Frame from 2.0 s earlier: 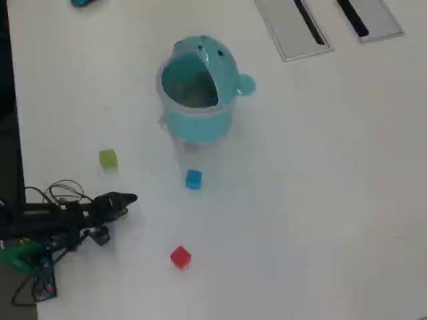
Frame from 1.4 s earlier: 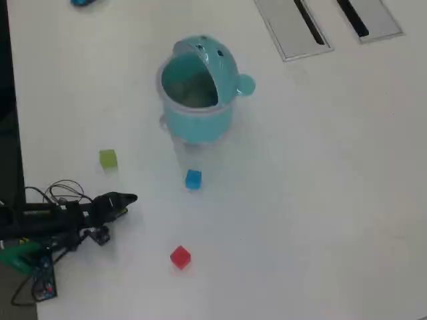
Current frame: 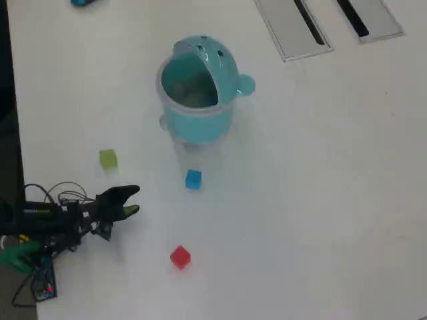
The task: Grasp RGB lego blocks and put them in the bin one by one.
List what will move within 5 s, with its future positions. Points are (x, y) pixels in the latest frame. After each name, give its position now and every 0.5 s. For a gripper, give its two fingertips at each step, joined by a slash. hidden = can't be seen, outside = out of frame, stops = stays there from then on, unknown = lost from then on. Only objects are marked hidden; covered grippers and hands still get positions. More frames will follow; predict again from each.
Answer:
gripper: (140, 190)/(137, 204) (140, 187)/(141, 203) (139, 185)/(142, 202) (142, 191)/(144, 209) (147, 204)/(146, 222) (157, 212)/(155, 230) (168, 225)/(163, 242) (170, 234)/(165, 251) (177, 232)/(174, 249) (181, 240)/(177, 257) (180, 231)/(174, 248)

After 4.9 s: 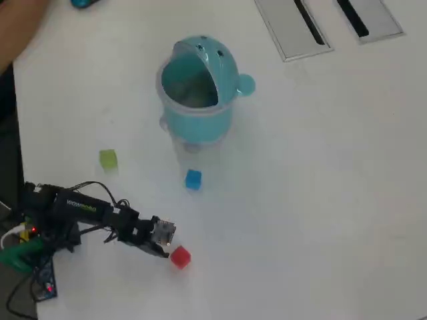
red block: (181, 257) (181, 257) (181, 257) hidden (180, 259) (181, 259) (196, 255) (214, 249) (231, 240) (233, 211) (189, 168)
gripper: (177, 231)/(172, 249) (184, 233)/(175, 249) (192, 241)/(183, 255) (185, 251)/(175, 264) (186, 244)/(177, 258) (184, 247)/(175, 260) (193, 254)/(188, 264) (219, 244)/(215, 255) (236, 234)/(235, 246) (238, 200)/(239, 211) (190, 163)/(193, 173)

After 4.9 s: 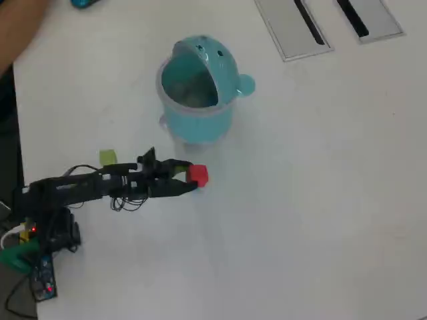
red block: (197, 175) (155, 141) (165, 123) (174, 105) (183, 87) (185, 83) (197, 106) (192, 103) stops
gripper: (199, 168)/(201, 178) (154, 135)/(159, 143) (158, 124)/(165, 132) (157, 96)/(165, 102) (179, 80)/(187, 86) (179, 76)/(187, 82) (177, 74)/(188, 82) (179, 97)/(188, 107) (157, 112)/(166, 121) (152, 129)/(160, 139) (138, 141)/(147, 151)

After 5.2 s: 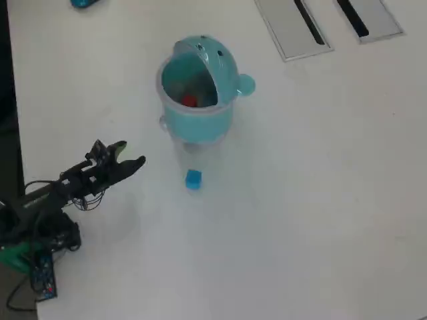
gripper: (131, 142)/(142, 153) (120, 151)/(132, 161) (103, 163)/(117, 171) (93, 170)/(108, 178) (84, 166)/(100, 170) (86, 156)/(102, 156) (87, 156)/(101, 152) (93, 152)/(107, 147) (102, 154)/(116, 149) (104, 162)/(116, 155) (106, 162)/(117, 155)

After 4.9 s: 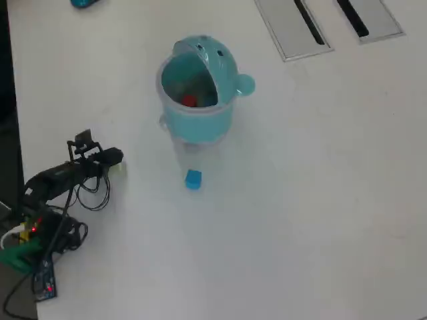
green block: (111, 160) (112, 161) (114, 165) (124, 155) (136, 133) (148, 110) (160, 87) hidden hidden hidden hidden
gripper: (106, 161)/(117, 155) (105, 162)/(118, 155) (109, 165)/(116, 159) (123, 155)/(131, 151) (132, 132)/(138, 127) (131, 109)/(140, 110) (150, 78)/(159, 80) (179, 67)/(187, 69) (176, 73)/(188, 76) (164, 77)/(178, 80) (147, 84)/(162, 87)

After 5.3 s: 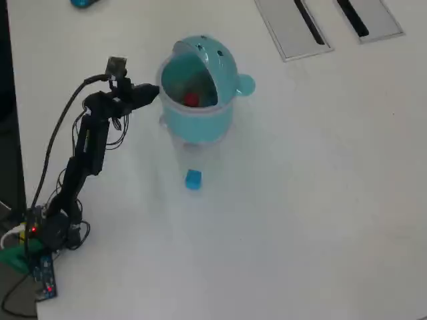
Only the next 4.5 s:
gripper: (138, 84)/(153, 86) (124, 92)/(140, 91) (152, 96)/(166, 99) (173, 113)/(187, 116) (181, 141)/(195, 145) (180, 159)/(194, 163) (186, 170)/(199, 175) (183, 174)/(197, 179) (190, 177)/(199, 181) (195, 169)/(204, 173)

